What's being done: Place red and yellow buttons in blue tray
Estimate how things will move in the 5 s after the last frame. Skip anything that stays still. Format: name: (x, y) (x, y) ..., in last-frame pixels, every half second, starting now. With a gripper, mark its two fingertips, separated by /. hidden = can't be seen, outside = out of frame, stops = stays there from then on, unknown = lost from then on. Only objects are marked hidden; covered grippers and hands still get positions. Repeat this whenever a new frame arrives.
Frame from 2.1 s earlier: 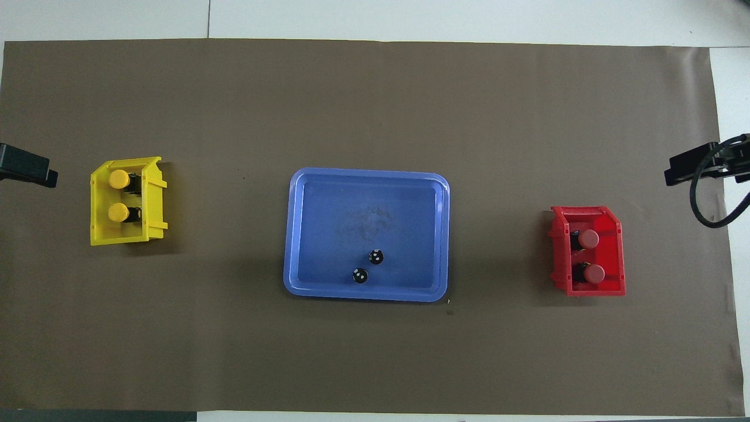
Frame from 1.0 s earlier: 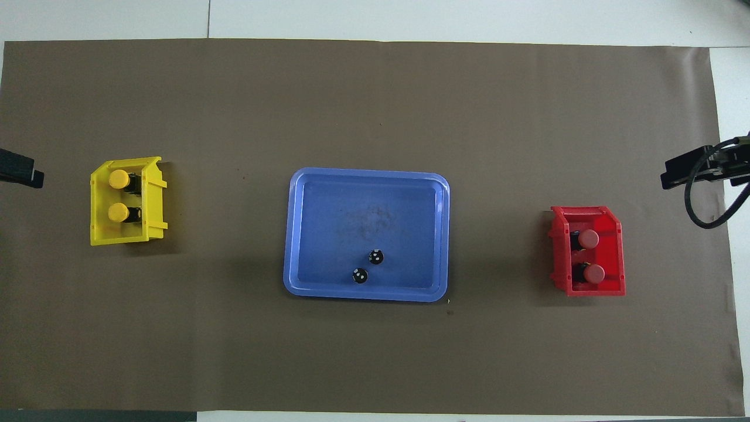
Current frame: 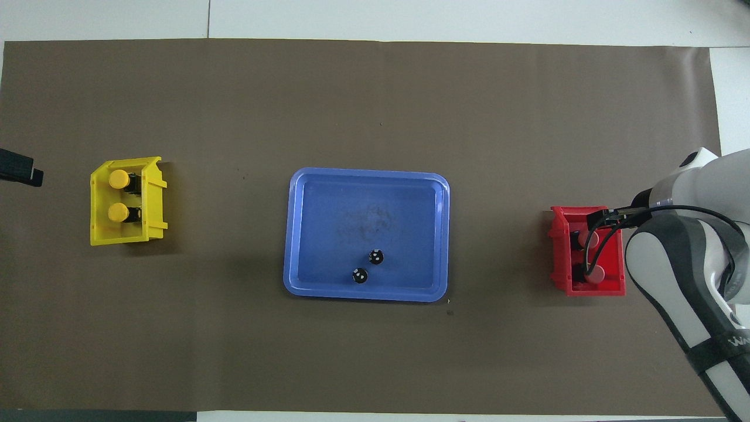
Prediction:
red push button: (585, 239) (585, 239) (585, 239) (585, 239) (585, 239) (587, 238) (587, 228) (526, 186) hidden hidden (382, 210)
robot's left gripper: (32, 178)/outside (35, 181)/outside (34, 183)/outside (47, 182)/outside (51, 179)/outside (51, 179)/outside (55, 183)/outside (55, 185)/outside (55, 185)/outside (66, 176)/(5, 172) (111, 167)/(73, 165)
robot's right gripper: (629, 222)/(592, 224) (617, 231)/(584, 233) (613, 229)/(581, 234) (604, 230)/(572, 235) (605, 228)/(574, 235) (596, 233)/(576, 238) (620, 215)/(601, 220) (510, 174)/(488, 175) (401, 184)/(383, 184) (396, 204)/(377, 204) (426, 182)/(392, 181)

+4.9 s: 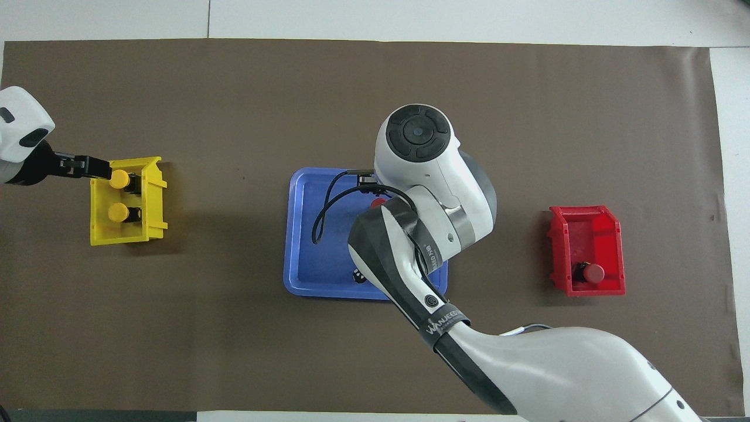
red push button: (589, 273) (589, 273) (589, 273) (589, 273) (589, 273) (589, 273) (589, 273) (604, 258) (561, 222) (531, 203) (512, 198)
yellow push button: (124, 181) (124, 181) (124, 181) (124, 181) (89, 152) (111, 144) (309, 191) (330, 198) (341, 204) stops
robot's left gripper: (106, 171)/(63, 168) (121, 167)/(92, 166) (131, 175)/(103, 174) (124, 177)/(105, 177) (81, 145)/(59, 145) (129, 131)/(105, 134) (314, 181)/(292, 182) (335, 190)/(316, 190) (348, 198)/(328, 198) (353, 202)/(333, 201) (346, 192)/(305, 191)
robot's right gripper: (413, 191)/(381, 190) (582, 188)/(544, 191) (632, 259)/(601, 262) (610, 260)/(581, 263) (603, 261)/(575, 265) (601, 265)/(575, 269) (602, 270)/(583, 274) (626, 252)/(606, 255) (584, 207)/(563, 211) (525, 190)/(505, 194) (523, 190)/(502, 193)

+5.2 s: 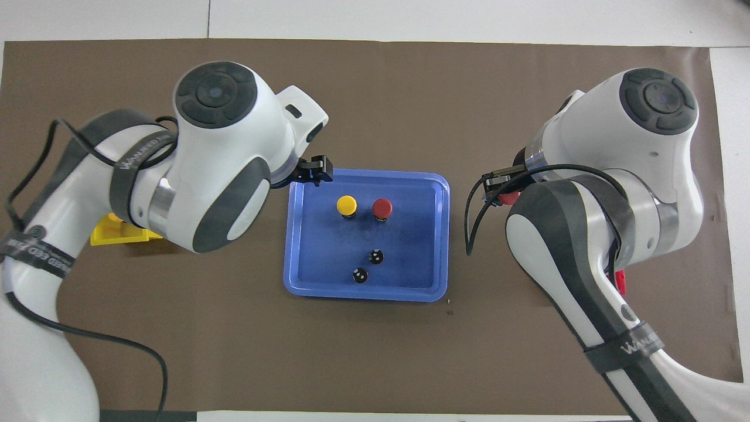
red push button: (505, 196) hidden hidden hidden hidden (422, 209) stops
yellow push button: (123, 213) (123, 213) (123, 213) (123, 213) (123, 213) (123, 213) (123, 213) (123, 213) (123, 213) (122, 207) (132, 173)
robot's left gripper: (309, 177)/(258, 180) (143, 171)/(84, 166) (74, 185)/(12, 175) (71, 174)/(12, 169) (111, 181)/(62, 185) (130, 186)/(94, 189) (128, 191)/(94, 195) (131, 202)/(99, 206) (129, 206)/(106, 209) (120, 202)/(100, 205) (124, 164)/(101, 165)
robot's right gripper: (513, 188)/(492, 192) (433, 193)/(413, 198) (433, 194)/(415, 200) (430, 202)/(412, 210) (437, 198)/(405, 213) (488, 168)/(441, 183) (628, 148)/(569, 152) outside/(701, 175) outside/(703, 195) outside/(695, 192) outside/(697, 191)

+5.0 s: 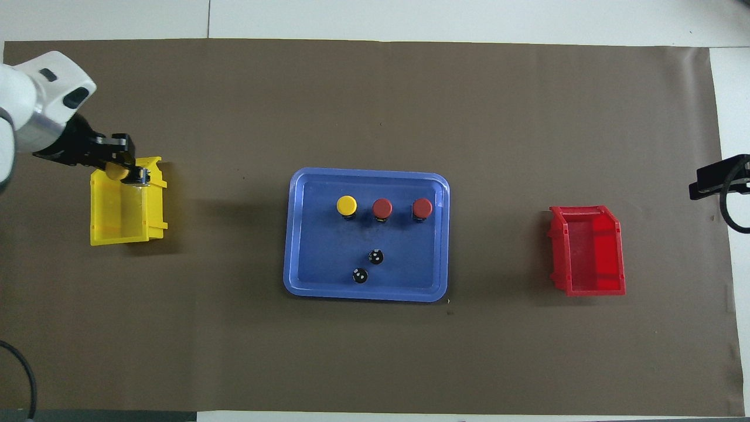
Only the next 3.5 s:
yellow push button: (127, 172) (287, 190) (309, 197) (315, 202) stops
robot's left gripper: (118, 165)/(94, 166) (297, 182)/(277, 183) (316, 187)/(297, 188) (322, 196)/(303, 197) (306, 199)/(259, 200) (185, 186)/(128, 183) (93, 195)/(27, 193) (61, 192)/outside

